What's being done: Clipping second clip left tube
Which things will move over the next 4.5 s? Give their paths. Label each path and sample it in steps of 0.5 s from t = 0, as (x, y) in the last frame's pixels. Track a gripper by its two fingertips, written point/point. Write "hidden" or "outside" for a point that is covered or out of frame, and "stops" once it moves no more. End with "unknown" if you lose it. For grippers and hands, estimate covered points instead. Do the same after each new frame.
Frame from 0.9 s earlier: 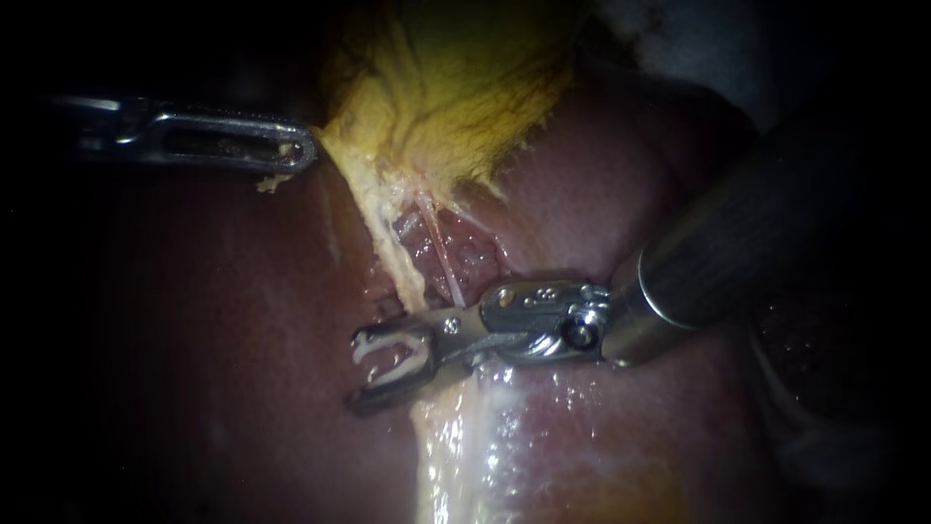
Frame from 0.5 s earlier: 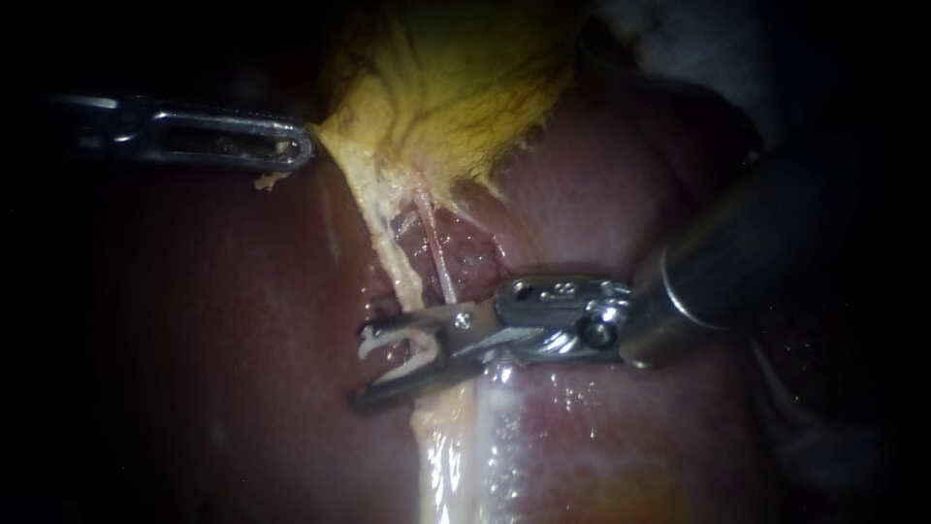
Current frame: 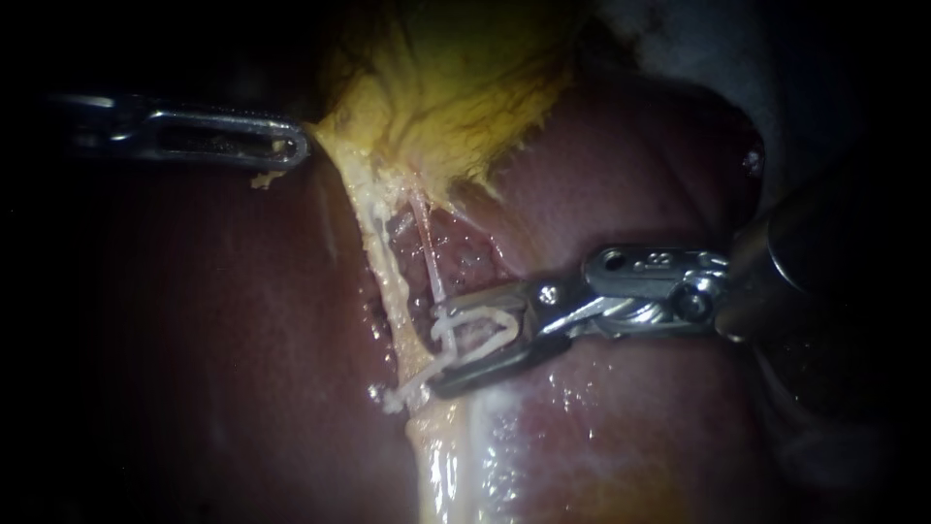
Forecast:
white polymer clip: (476, 336) (467, 313) (491, 308) (500, 323) (470, 346) (459, 337) (435, 349) (406, 369) (392, 378) (388, 379)
right gripper: (435, 310)/(433, 390) (425, 295)/(425, 360) (450, 287)/(449, 357) (460, 299)/(458, 375) (428, 322)/(430, 399) (417, 313)/(421, 388) (391, 328)/(399, 399) (360, 349)/(372, 418) (345, 370)/(351, 417) (340, 380)/(344, 405)

